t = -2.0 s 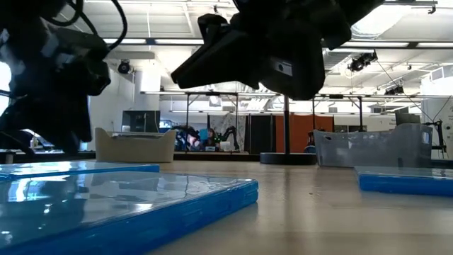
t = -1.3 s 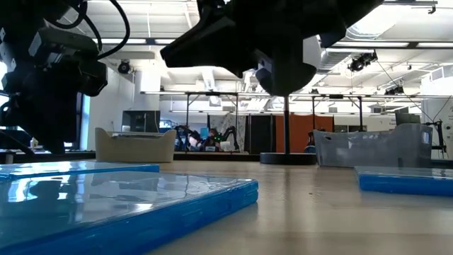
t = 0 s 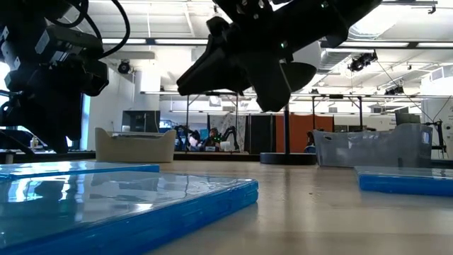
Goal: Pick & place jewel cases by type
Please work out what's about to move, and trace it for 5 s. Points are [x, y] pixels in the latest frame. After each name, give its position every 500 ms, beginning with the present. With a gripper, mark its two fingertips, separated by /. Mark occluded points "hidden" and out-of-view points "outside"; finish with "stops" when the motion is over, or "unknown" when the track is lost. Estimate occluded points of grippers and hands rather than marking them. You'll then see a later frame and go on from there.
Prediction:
translucent blue disc case: [72, 169] [72, 169] [72, 169] [72, 169] [72, 169] [72, 169] [71, 169] [68, 169] [66, 169] [72, 170] [84, 171]
translucent blue disc case: [103, 208] [103, 208] [103, 208] [103, 208] [103, 208] [103, 208] [103, 208] [103, 208] [103, 208] [112, 209] [128, 211]
robot's left gripper: [64, 150]/[76, 139] [64, 150]/[76, 139] [64, 150]/[77, 139] [66, 150]/[78, 138] [81, 146]/[93, 135] [83, 146]/[97, 135] [43, 161]/[59, 155] [69, 137]/[83, 126] [40, 139]/[57, 134] [38, 174]/[59, 163] [30, 174]/[52, 163]
robot's right gripper: [180, 89]/[178, 83] [179, 83]/[180, 78] [186, 104]/[180, 92] [159, 124]/[153, 104] [157, 121]/[148, 100] [136, 123]/[128, 102] [133, 161]/[124, 137] [138, 164]/[129, 142] [136, 164]/[126, 142] [136, 162]/[125, 140] [158, 163]/[144, 139]

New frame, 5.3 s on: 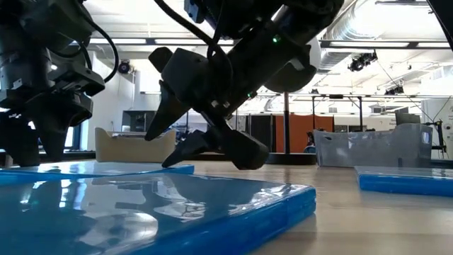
translucent blue disc case: [91, 171] [91, 171] [91, 171] [91, 171] [91, 171] [91, 171] [96, 157] [119, 130] [154, 109] [189, 88] [243, 78]
translucent blue disc case: [138, 212] [138, 212] [138, 212] [138, 212] [138, 212] [156, 214] [184, 217] stops
robot's left gripper: [31, 174]/[53, 163] [35, 174]/[56, 163] [48, 172]/[70, 160] [56, 168]/[78, 156] [58, 168]/[79, 155] [66, 188]/[89, 175] [110, 164]/[129, 145] [125, 153]/[140, 135] [138, 139]/[138, 139] [190, 98]/[191, 95] [276, 77]/[277, 75]
robot's right gripper: [165, 164]/[149, 139] [189, 151]/[169, 129] [183, 165]/[165, 139] [187, 172]/[167, 146] [191, 175]/[171, 150] [185, 171]/[165, 146] [183, 167]/[165, 142] [180, 156]/[167, 132] [198, 145]/[185, 123] [274, 70]/[264, 50] [377, 52]/[369, 47]

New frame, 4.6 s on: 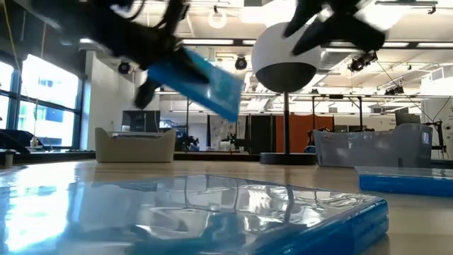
translucent blue disc case: [196, 84] [255, 77] [314, 70] [329, 84] [356, 115] [374, 140] [375, 147] stops
translucent blue disc case: [418, 180] [418, 180] [418, 180] [418, 180] [418, 180] [418, 180] [418, 180] [418, 180] [418, 180] [414, 180] [401, 179]
robot's left gripper: [207, 85]/[209, 82] [292, 76]/[293, 74] [324, 72]/[324, 72] [331, 90]/[332, 90] [333, 96]/[337, 97] [335, 86]/[343, 86] [316, 59]/[321, 56] [210, 45]/[213, 33] [270, 99]/[279, 82] [319, 158]/[333, 140] [350, 171]/[367, 150]
robot's right gripper: [291, 55]/[283, 38] [405, 58]/[395, 55] [445, 97]/[431, 86] [436, 104]/[427, 92] [436, 104]/[427, 92] [437, 104]/[428, 92] [425, 102]/[417, 91] [420, 113]/[398, 103] outside outside outside

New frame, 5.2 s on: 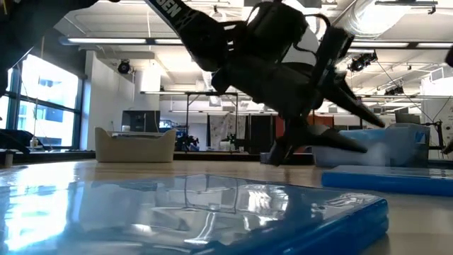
translucent blue disc case: [394, 179] [368, 178] [368, 178] [367, 178] [361, 173] [354, 162] [354, 130] [358, 82] [351, 61] [340, 84] [346, 105]
robot's left gripper: [364, 155]/[381, 132] [332, 156]/[346, 136] [288, 167]/[302, 155] [313, 182]/[329, 166] [315, 180]/[331, 163] [323, 175]/[338, 156] [333, 161]/[339, 151] [341, 115]/[341, 115] [332, 79]/[332, 79] [329, 80]/[329, 80] [328, 104]/[330, 106]
robot's right gripper: outside outside/[444, 160] outside/[431, 157] [431, 181]/[396, 152] [418, 173]/[387, 142] [409, 165]/[380, 134] [431, 168]/[400, 140] outside outside outside outside

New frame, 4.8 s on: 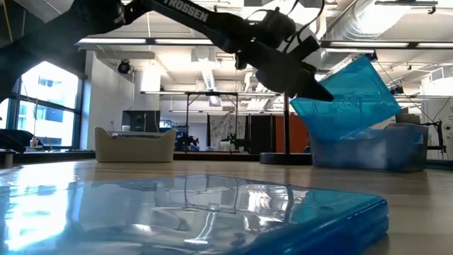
translucent blue disc case: [373, 148] [372, 148] [372, 148] [367, 148] stops
translucent blue disc case: [345, 101] [348, 111] [350, 117] [346, 119] [344, 125] [358, 139] [361, 142] stops
translucent gray plastic bin: [369, 148] [369, 148] [368, 148] [363, 148] [360, 148] stops
robot's left gripper: [330, 100]/[331, 101] [328, 96]/[330, 100] [330, 97]/[331, 102] [321, 100]/[322, 106] [319, 98]/[320, 109] [315, 83]/[317, 98] [264, 41]/[263, 56] [189, 39]/[189, 18] [141, 67]/[113, 46] [68, 89]/outside outside
robot's right gripper: outside outside outside [438, 116]/[431, 96] [411, 105]/[405, 87] [417, 105]/[409, 87] [394, 110]/[382, 93] [414, 62]/[365, 56] [432, 36]/[357, 38] outside/[294, 14] [261, 69]/[222, 69]

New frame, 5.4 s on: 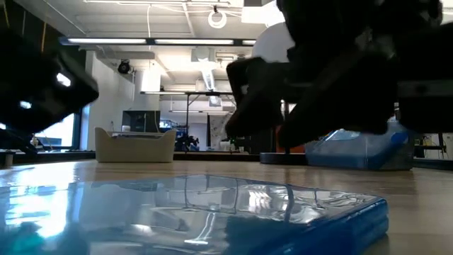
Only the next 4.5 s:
translucent blue disc case: [184, 217] [219, 194] [241, 175] [218, 171] [218, 172] [219, 174] [219, 174] [227, 173] [228, 175] [228, 178]
robot's left gripper: outside [127, 190]/[60, 196] [179, 170]/[165, 178] [144, 106]/[127, 95] [157, 81]/[169, 67] [156, 113]/[170, 105] [173, 121]/[194, 106] [173, 170]/[190, 169] [174, 170]/[180, 180] [170, 164]/[165, 184]
robot's right gripper: [285, 133]/[234, 125] [242, 149]/[212, 137] [253, 148]/[234, 130] [268, 157]/[255, 145] [278, 163]/[268, 161] [273, 130]/[249, 124] [230, 134]/[227, 133] [233, 142]/[232, 141] [250, 157]/[246, 155] [300, 168]/[283, 173]

